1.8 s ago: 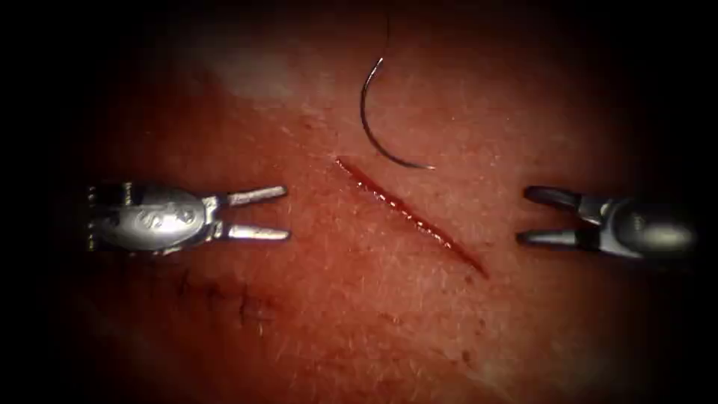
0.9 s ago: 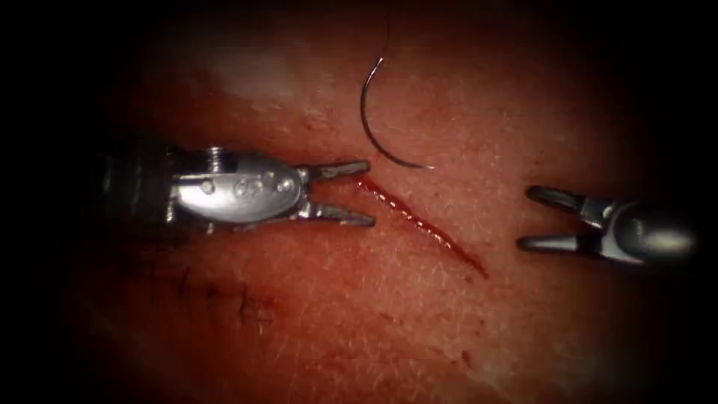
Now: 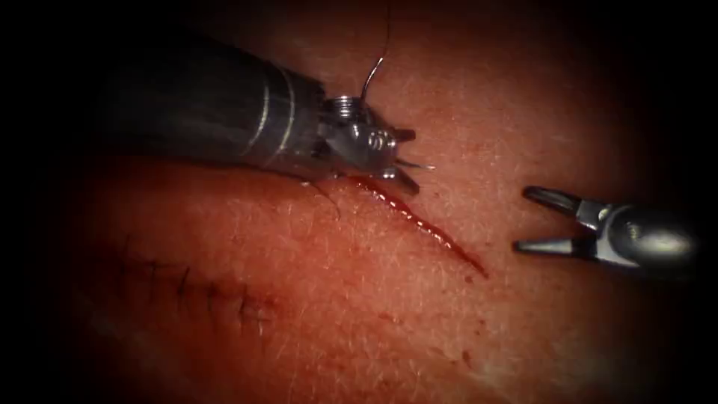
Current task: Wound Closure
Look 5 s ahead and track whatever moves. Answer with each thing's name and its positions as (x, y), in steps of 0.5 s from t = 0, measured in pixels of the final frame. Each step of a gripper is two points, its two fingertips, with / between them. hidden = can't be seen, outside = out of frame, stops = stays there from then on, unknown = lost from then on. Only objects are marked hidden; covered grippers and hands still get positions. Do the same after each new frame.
curved suture needle: (379, 128) (379, 128) (377, 133) (369, 148) (356, 175) (364, 192) (368, 201) (370, 208) (372, 210) (372, 212) (395, 200)
left gripper: (415, 135)/(418, 191) (418, 137)/(418, 192) (422, 157)/(422, 187) (411, 188)/(409, 201) (382, 228)/(378, 243) (383, 252)/(378, 268) (386, 265)/(380, 282) (387, 275)/(380, 292) (390, 277)/(383, 295) (389, 272)/(377, 301) (380, 226)/(349, 319)
right gripper: (523, 192)/(513, 246) (522, 192)/(511, 245) (520, 191)/(510, 245) (507, 183)/(498, 233) (471, 162)/(465, 205) (421, 143)/(414, 183) (394, 140)/(386, 186) (371, 146)/(365, 191) (352, 154)/(349, 195) (345, 164)/(344, 188) (371, 149)/(369, 163)

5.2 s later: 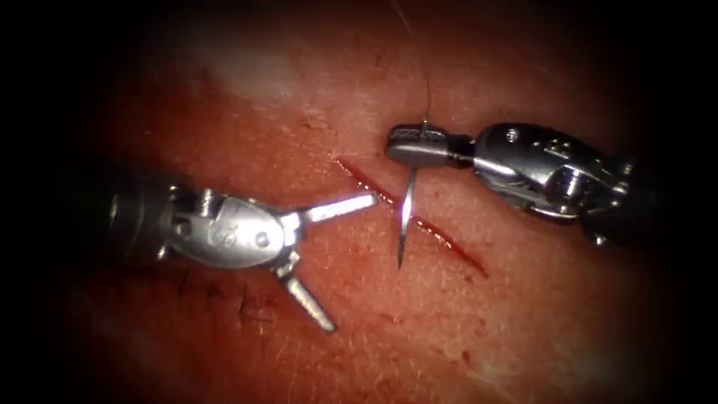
curved suture needle: (411, 191) (410, 173) (409, 156) (407, 149) (406, 148) (404, 149) (399, 152) (392, 160) (382, 176) (369, 197) (357, 218)
left gripper: (376, 199)/(333, 329) (377, 206)/(354, 297) (379, 214)/(375, 264) (377, 214)/(383, 245) (379, 215)/(384, 243) (380, 215)/(385, 242) (379, 215)/(384, 241) (379, 215)/(383, 241) (372, 216)/(377, 243) (361, 220)/(367, 247) (350, 223)/(357, 250)
right gripper: (389, 135)/(386, 149) (391, 116)/(385, 132) (393, 97)/(385, 115) (390, 93)/(383, 112) (390, 96)/(383, 114) (389, 98)/(382, 116) (385, 104)/(377, 121) (379, 115)/(371, 131) (368, 133)/(362, 148) (356, 155)/(350, 170) (343, 176)/(338, 191)

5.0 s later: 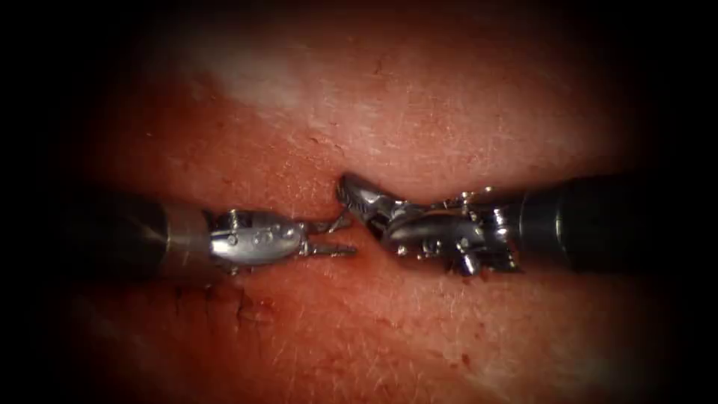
curved suture needle: (357, 218) (376, 223) (388, 206) (405, 180) (419, 167) (424, 162) (409, 173) (403, 181) (399, 190) (393, 199) (388, 206)
left gripper: (350, 223)/(357, 250) (351, 223)/(356, 249) (356, 227)/(360, 251) (361, 232)/(365, 254) (364, 233)/(369, 256) (368, 236)/(372, 258) (372, 237)/(375, 259) (370, 237)/(374, 258) (349, 231)/(352, 255) (335, 228)/(338, 254) (335, 229)/(338, 254)
right gripper: (343, 176)/(338, 191) (366, 186)/(360, 201) (376, 167)/(370, 184) (396, 132)/(389, 149) (414, 114)/(404, 131) (420, 107)/(410, 123) (405, 121)/(394, 136) (406, 124)/(395, 138) (400, 132)/(390, 146) (400, 136)/(383, 159) (408, 133)/(377, 171)

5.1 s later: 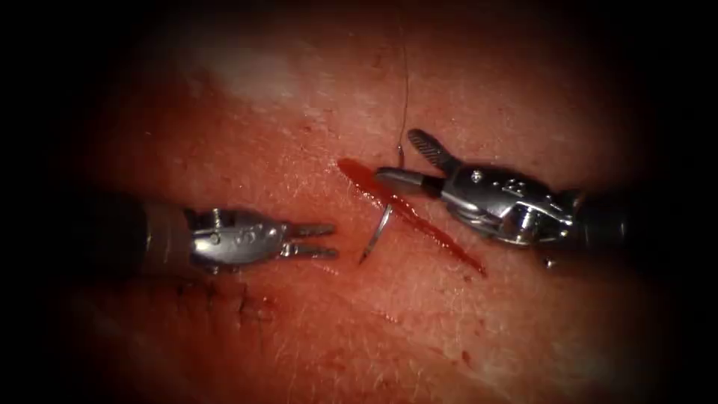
curved suture needle: (387, 208) (385, 210) (374, 230) (383, 218) (384, 217) (387, 224) (386, 265) (378, 240) (367, 173) (398, 172) (408, 186)
left gripper: (335, 229)/(338, 254) (337, 231)/(340, 254) (338, 232)/(341, 255) (358, 211)/(349, 270) (374, 218)/(368, 273) (383, 240)/(380, 262) (385, 278)/(381, 294) (377, 260)/(375, 276) (367, 204)/(366, 222) (398, 209)/(398, 224) (408, 221)/(409, 236)
right gripper: (409, 132)/(376, 174) (384, 144)/(376, 157) (369, 169)/(362, 184) (441, 128)/(414, 162) (450, 127)/(424, 160) (446, 130)/(420, 163) (444, 132)/(418, 164) (443, 134)/(419, 167) (441, 136)/(423, 171) (422, 151)/(411, 175) (416, 163)/(405, 184)

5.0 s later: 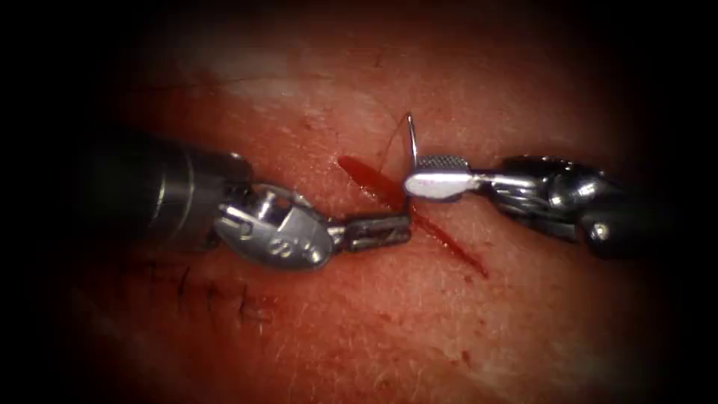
curved suture needle: (408, 186) (407, 188) (406, 190) (418, 201) (427, 194) (428, 198) (427, 201) (426, 204) (426, 200) (421, 186) (405, 184)
left gripper: (408, 221)/(409, 236) (408, 223)/(409, 238) (408, 226)/(409, 241) (402, 188)/(383, 301) (374, 217)/(368, 260) (363, 215)/(363, 227) (374, 199)/(377, 215) (382, 185)/(387, 206) (377, 180)/(380, 211) (378, 187)/(377, 217) (370, 205)/(368, 232)
right gripper: (416, 163)/(405, 184) (402, 163)/(394, 178) (388, 164)/(383, 172) (397, 168)/(394, 175) (406, 151)/(403, 162) (409, 146)/(404, 161) (407, 148)/(403, 163) (407, 148)/(402, 164) (410, 140)/(404, 156) (413, 118)/(405, 133) (399, 116)/(390, 130)

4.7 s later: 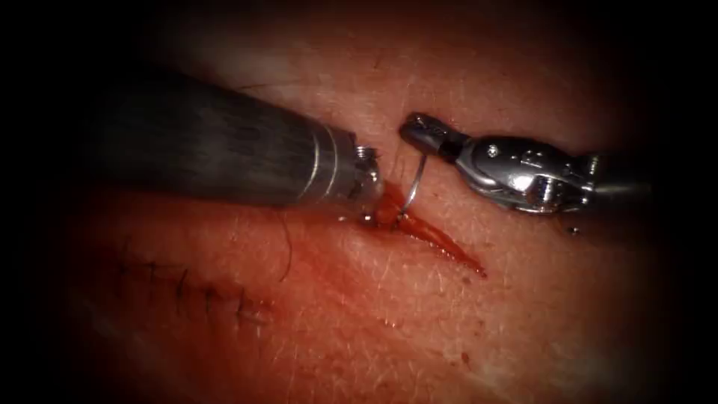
curved suture needle: (416, 182) (398, 186) (397, 186) (397, 183) (400, 178) (391, 172) (394, 173) (396, 173) (395, 172) (390, 175) (381, 182)
left gripper: (378, 196)/(376, 226) (365, 211)/(363, 236) (361, 219)/(362, 246) (363, 226)/(363, 249) (358, 229)/(358, 250) (354, 231)/(354, 250) (350, 230)/(351, 248) (352, 230)/(353, 248) (356, 231)/(356, 249) (353, 229)/(354, 247) (346, 230)/(348, 246)
right gripper: (407, 116)/(399, 130) (394, 116)/(384, 130) (392, 118)/(381, 132) (393, 115)/(384, 129) (396, 111)/(387, 124) (386, 104)/(376, 117) (392, 102)/(382, 116) (395, 101)/(385, 113) (396, 99)/(386, 112) (393, 102)/(383, 115) (382, 109)/(372, 122)

